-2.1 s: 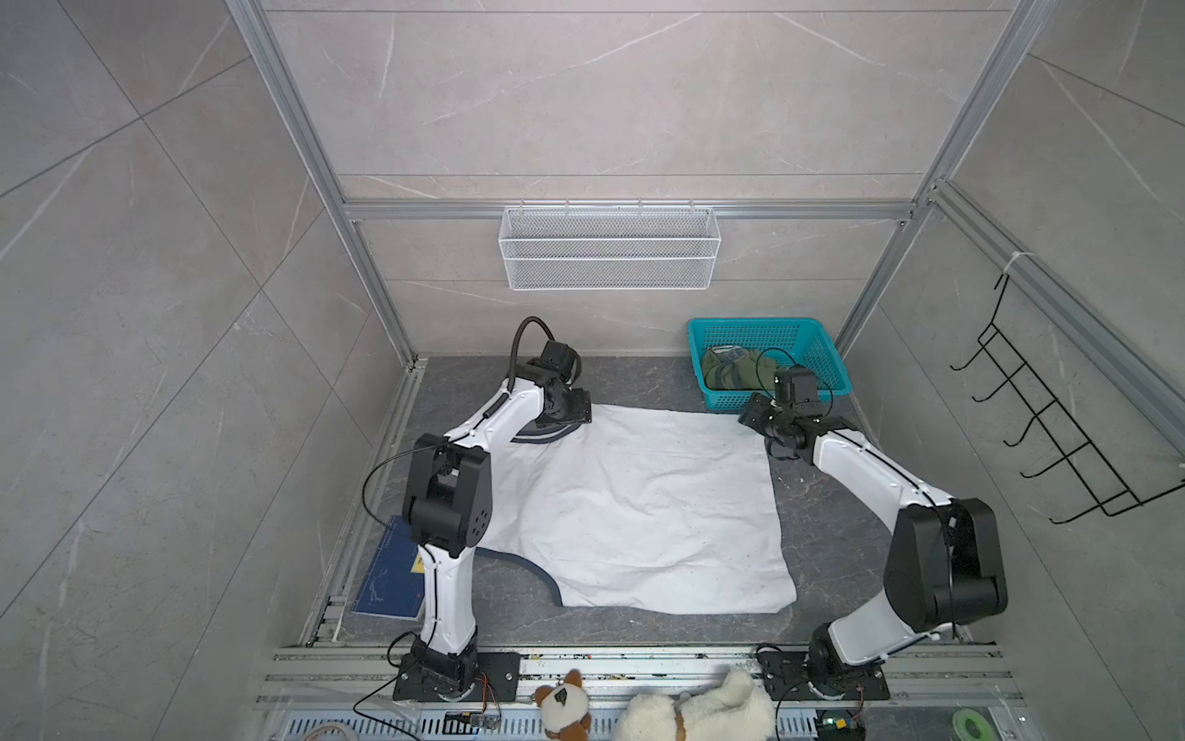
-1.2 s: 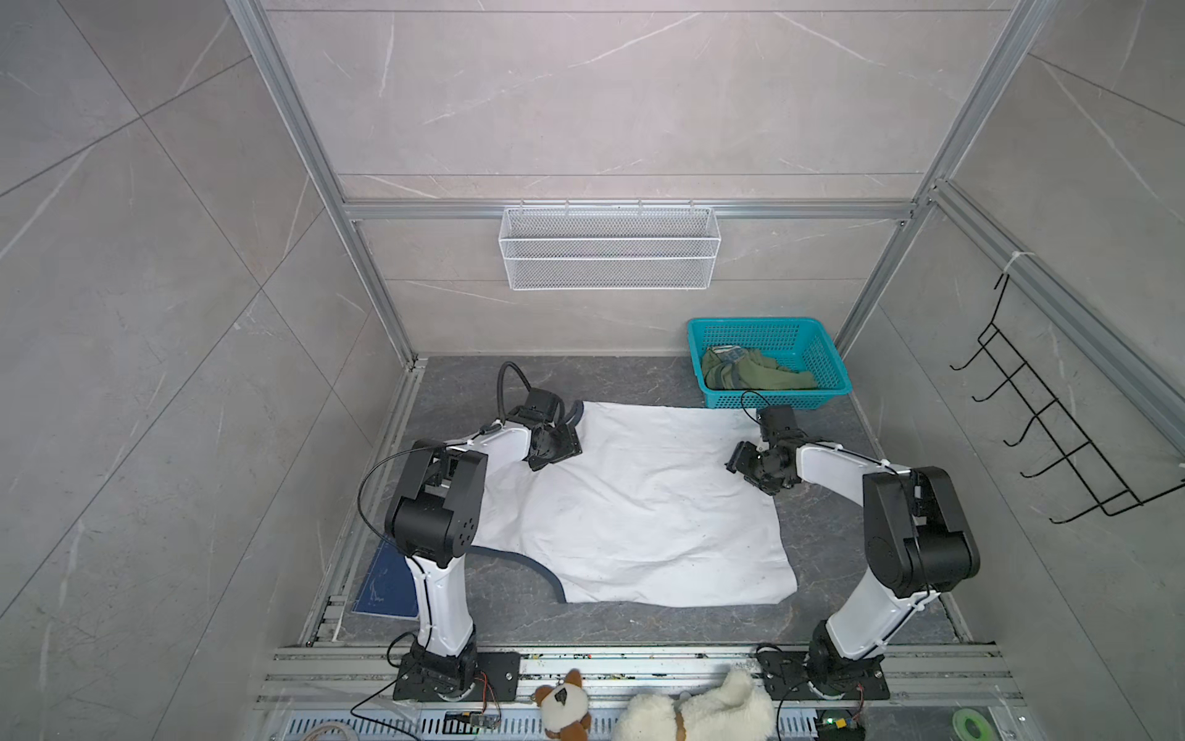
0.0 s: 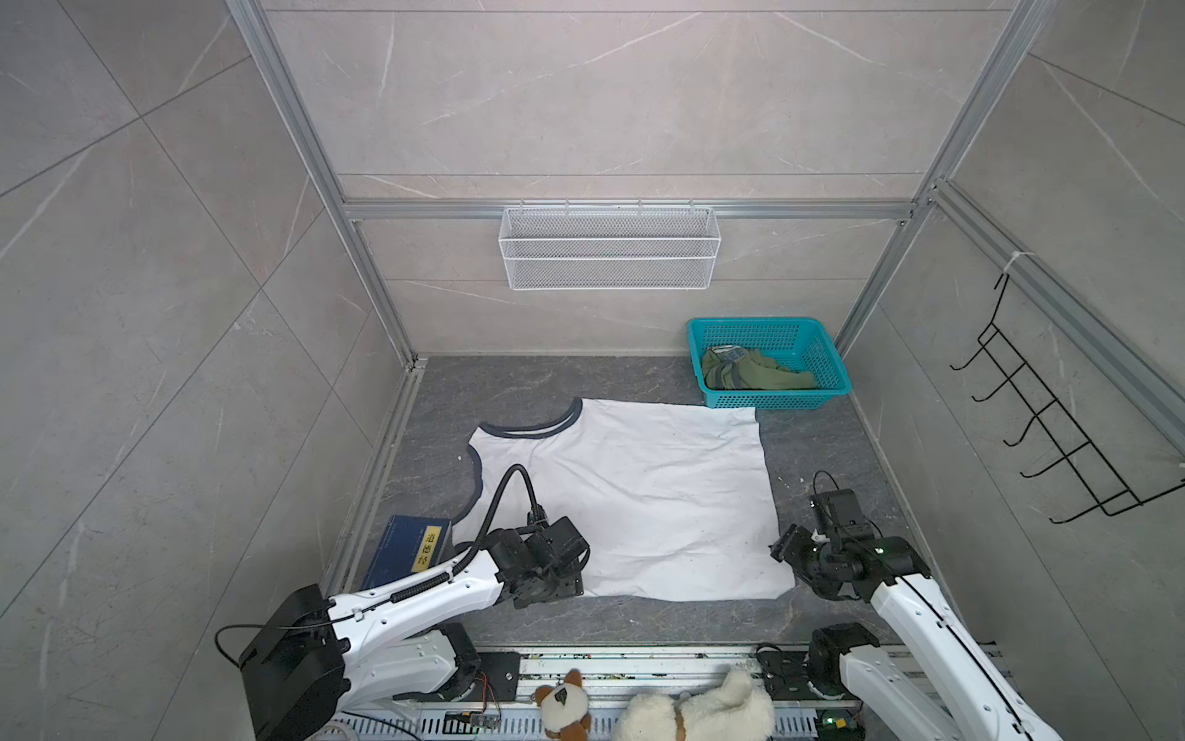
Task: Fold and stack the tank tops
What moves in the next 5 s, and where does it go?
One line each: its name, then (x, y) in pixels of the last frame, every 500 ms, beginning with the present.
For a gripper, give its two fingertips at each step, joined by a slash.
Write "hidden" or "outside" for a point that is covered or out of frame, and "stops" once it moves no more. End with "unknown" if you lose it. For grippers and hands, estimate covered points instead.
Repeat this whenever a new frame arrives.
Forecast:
robot's left gripper: (545, 587)/(580, 577) (572, 590)/(595, 584) (584, 585)/(592, 583) (598, 561)/(600, 560) (584, 534)/(586, 533) (561, 513)/(582, 506) (570, 518)/(593, 511) stops
robot's right gripper: (773, 549)/(803, 573) (768, 573)/(797, 595) (770, 577)/(784, 586) (767, 572)/(780, 581) (765, 539)/(766, 539) (750, 487)/(777, 499) (758, 527)/(786, 548) (741, 527)/(765, 548) (737, 493)/(759, 509) (750, 483)/(774, 499) (772, 521)/(785, 534)

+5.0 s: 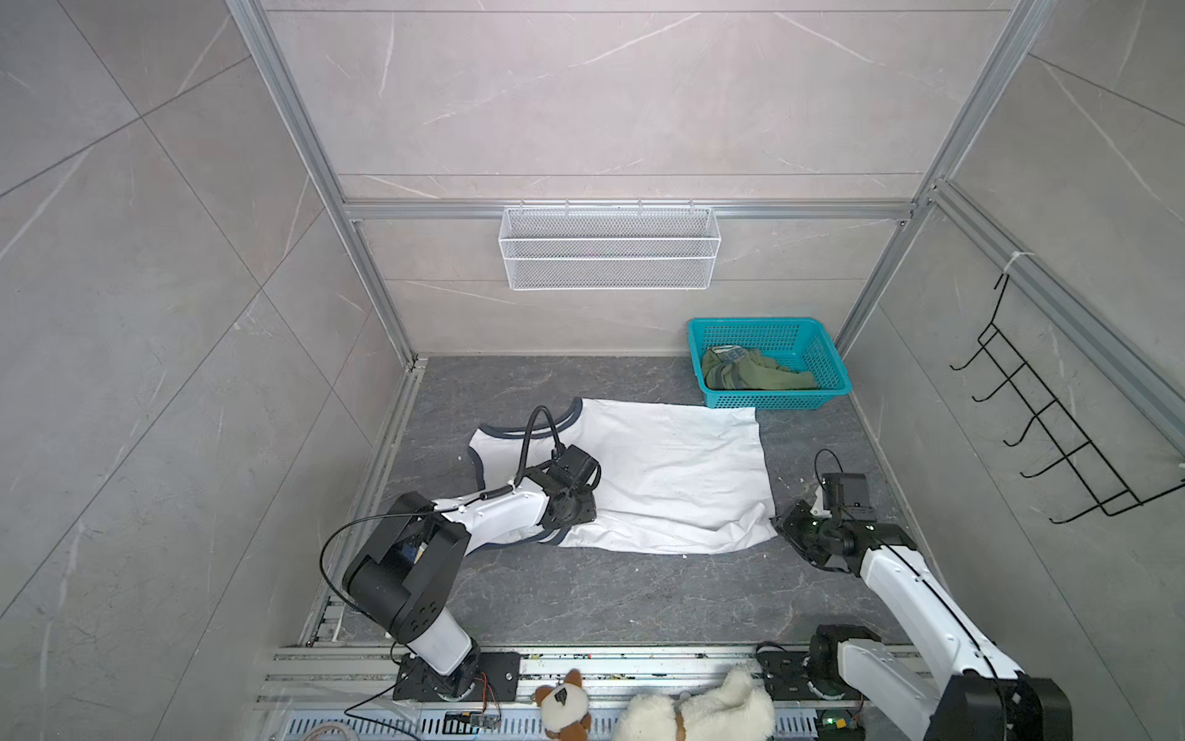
white tank top with navy trim: (628, 480) (628, 480) (628, 480) (628, 480) (628, 480) (628, 480) (628, 486) (627, 501) stops
robot's left gripper: (573, 510)/(590, 506) (573, 510)/(590, 506) (574, 510)/(588, 506) (579, 506)/(586, 504) (574, 504)/(583, 502) (580, 505)/(580, 505) (579, 542)/(580, 542) (563, 592)/(563, 592) (551, 569)/(580, 564) (513, 534)/(541, 522) (495, 535)/(525, 513)
robot's right gripper: (772, 521)/(785, 534) (746, 507)/(758, 520) (748, 507)/(750, 509) (759, 509)/(759, 510) (762, 512)/(763, 513) (766, 517)/(767, 517) (786, 545)/(787, 546) (791, 576)/(791, 577) (792, 547)/(817, 570) (734, 523)/(756, 539) (753, 520)/(771, 539)

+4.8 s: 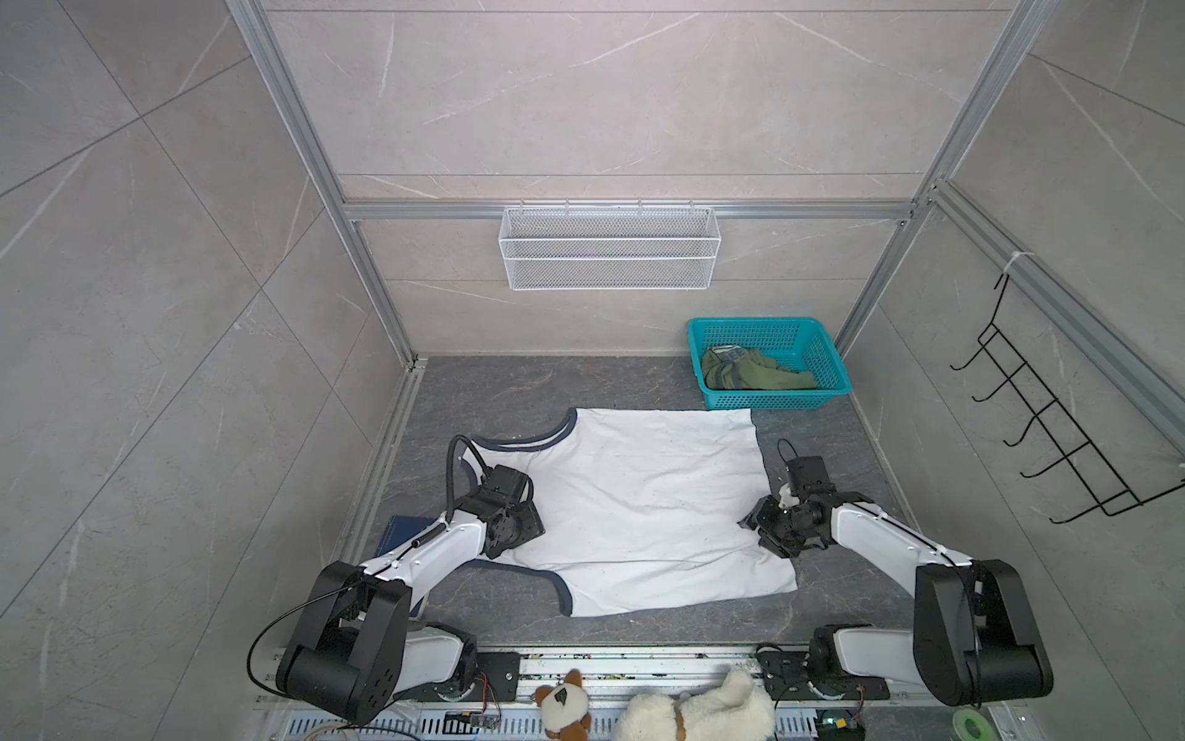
white tank top with navy trim: (628, 509) (632, 508) (633, 508) (630, 514) (628, 521) (628, 524) (629, 540) stops
robot's left gripper: (507, 536)/(536, 521) (483, 537)/(517, 511) (571, 513)/(611, 504) (572, 537)/(610, 526) (554, 558)/(595, 548) (572, 489)/(609, 477) (572, 504)/(608, 494) (573, 465)/(608, 456) (562, 443)/(590, 438) (564, 442)/(585, 438) (571, 441)/(585, 438)
robot's right gripper: (742, 525)/(760, 542) (758, 518)/(778, 537) (746, 518)/(768, 535) (744, 553)/(769, 569) (746, 534)/(789, 562) (703, 477)/(741, 497) (725, 509)/(766, 532) (736, 455)/(775, 476) (734, 432)/(764, 450) (731, 418)/(756, 433) (730, 419)/(750, 431)

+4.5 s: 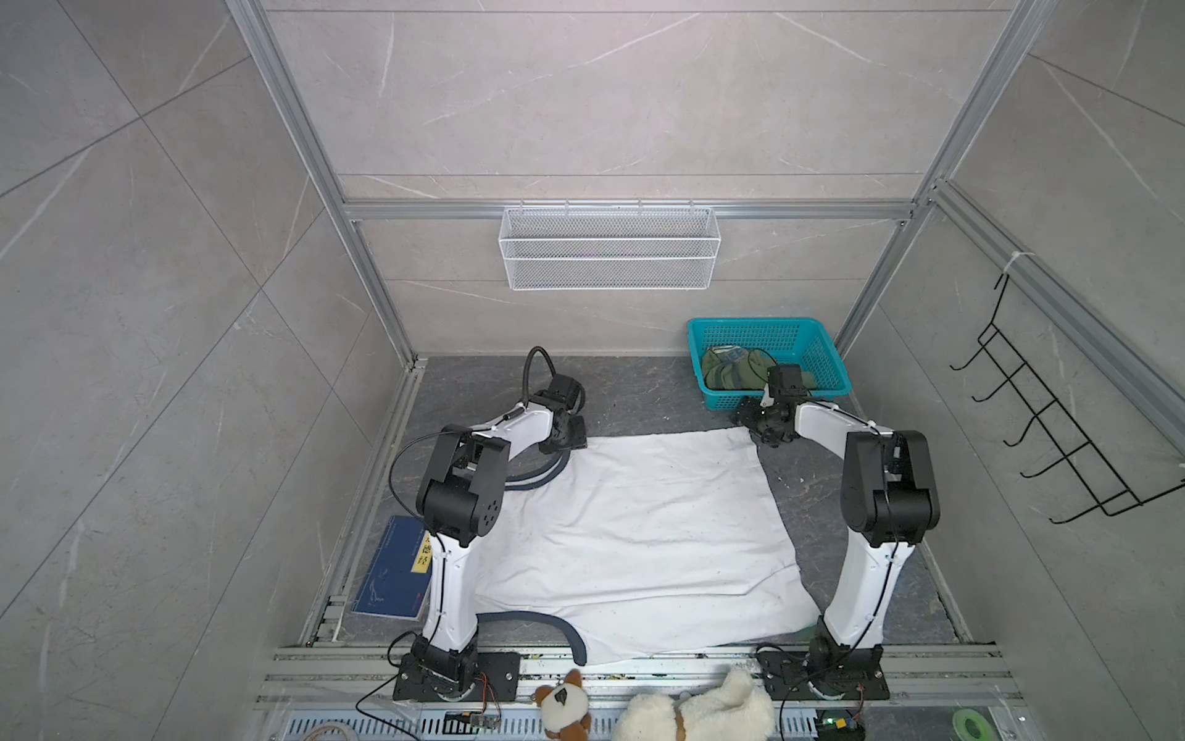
robot's left gripper: (564, 442)/(585, 438) (571, 441)/(585, 438) (574, 441)/(585, 438) (577, 441)/(585, 439) (580, 444)/(583, 443) (577, 456)/(579, 456) (575, 479)/(577, 479) (567, 494)/(568, 494) stops
robot's right gripper: (731, 418)/(756, 433) (730, 419)/(750, 431) (735, 426)/(752, 438) (732, 425)/(747, 434) (734, 426)/(746, 435) (720, 425)/(737, 437) (700, 428)/(721, 440) (685, 423)/(712, 432) stops

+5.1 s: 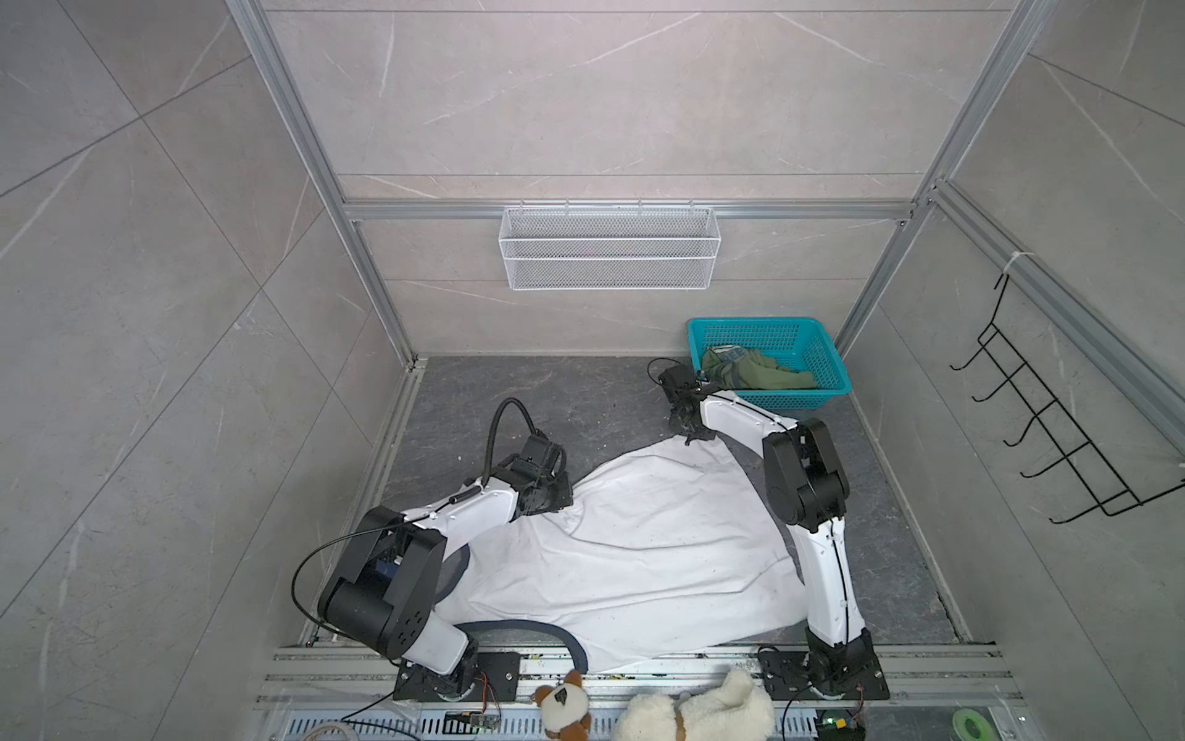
white tank top with navy trim: (631, 561) (631, 557) (630, 552) (632, 539) (635, 533) (635, 539) (634, 542) (633, 546) (621, 543) (613, 538) (611, 535)
robot's left gripper: (562, 491)/(563, 491) (562, 490)/(563, 490) (569, 467)/(570, 467) (587, 425)/(588, 425) (592, 411)/(594, 411) (593, 449)/(594, 449) (597, 480)/(598, 480) (594, 491)/(595, 491) (554, 467)/(584, 463) (518, 450)/(545, 439) (528, 475)/(546, 468)
robot's right gripper: (690, 427)/(702, 429) (697, 430)/(698, 430) (712, 432)/(713, 432) (749, 417)/(750, 417) (757, 414)/(757, 415) (770, 459)/(771, 459) (774, 493)/(774, 493) (770, 506)/(771, 506) (764, 488)/(786, 499) (755, 477)/(779, 490) (684, 469)/(706, 474)

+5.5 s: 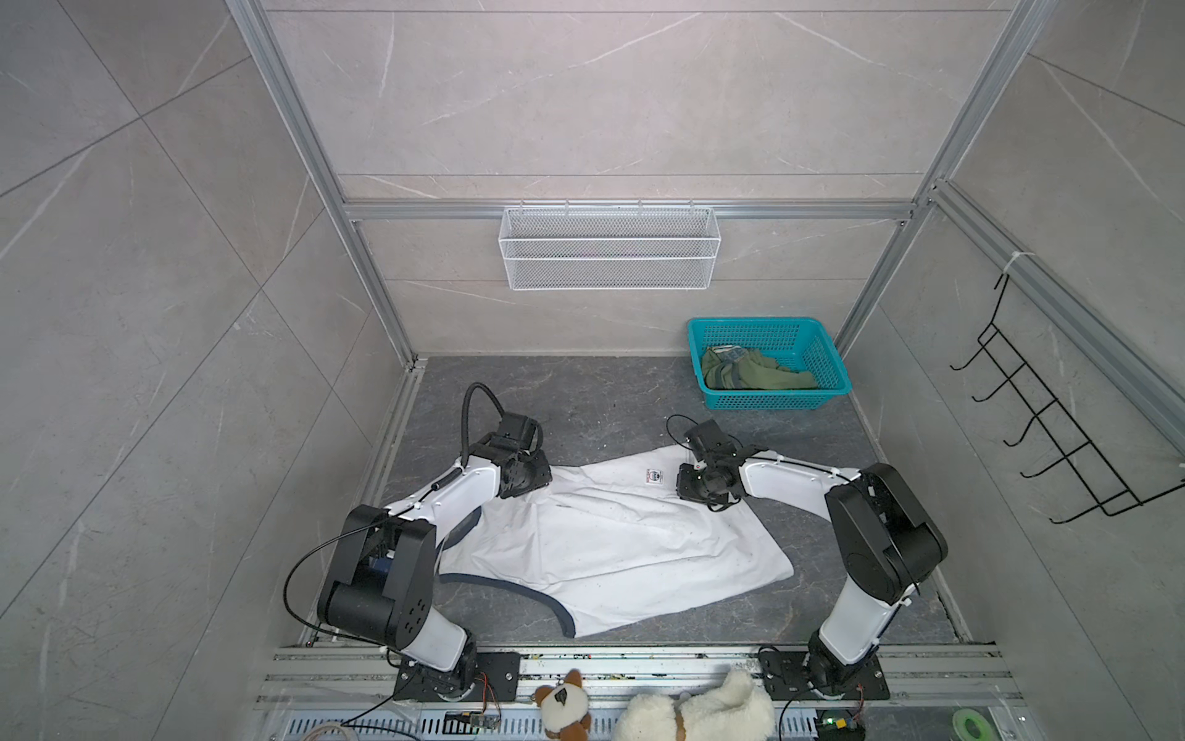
white tank top with navy trim: (611, 535) (615, 537) (623, 535) (624, 535) (624, 535) (624, 535) (628, 534) (637, 529) (637, 537) stops
robot's left gripper: (533, 477)/(545, 472) (537, 475)/(547, 471) (555, 453)/(571, 450) (563, 449)/(590, 444) (560, 449)/(591, 441) (569, 441)/(584, 438) (582, 432)/(584, 432) (586, 421)/(588, 421) (586, 442)/(588, 442) (585, 470)/(587, 471) (560, 474)/(587, 479)
robot's right gripper: (679, 491)/(692, 494) (696, 483)/(696, 483) (751, 448)/(752, 449) (752, 452)/(753, 452) (754, 456)/(755, 457) (755, 456)/(756, 456) (766, 452)/(767, 452) (784, 433)/(784, 433) (792, 454)/(793, 454) (786, 500)/(787, 500) (779, 502)/(803, 520)

